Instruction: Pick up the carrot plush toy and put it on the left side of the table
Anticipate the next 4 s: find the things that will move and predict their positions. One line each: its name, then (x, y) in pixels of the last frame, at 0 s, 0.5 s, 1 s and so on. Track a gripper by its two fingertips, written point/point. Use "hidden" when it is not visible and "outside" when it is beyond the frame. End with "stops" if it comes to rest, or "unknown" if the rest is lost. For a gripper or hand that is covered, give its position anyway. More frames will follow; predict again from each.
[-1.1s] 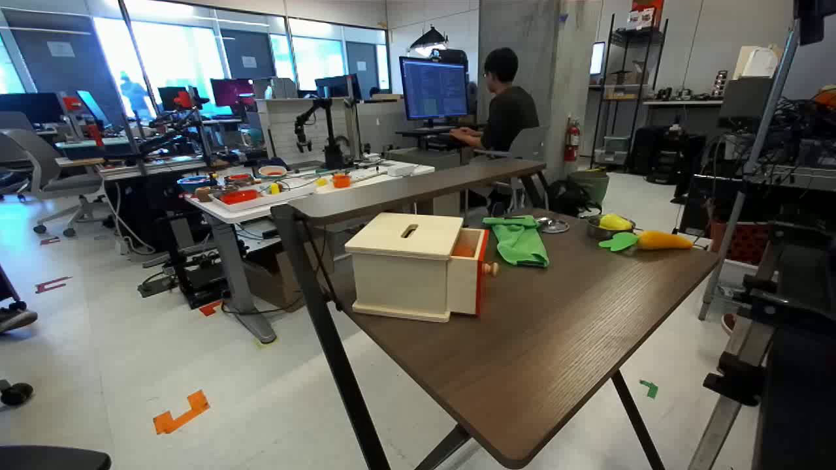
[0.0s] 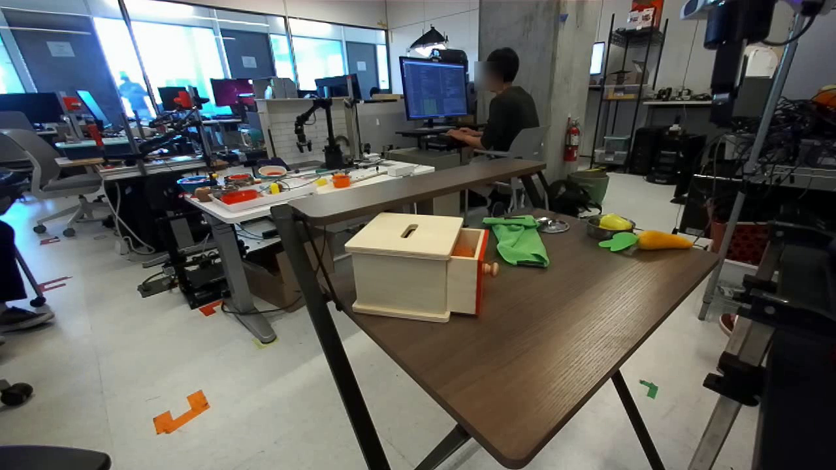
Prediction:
carrot plush toy: (649, 240) (649, 240) (649, 240) (648, 240) (644, 239) (643, 232) (628, 204) (602, 194) (580, 235)
gripper: (723, 125)/(719, 124) (681, 188)/(669, 194) (676, 223)/(662, 232) (671, 235)/(660, 245) (660, 242)/(656, 246) (657, 241)/(656, 242) (644, 200)/(643, 200) (614, 197)/(614, 197) (588, 237)/(588, 238)

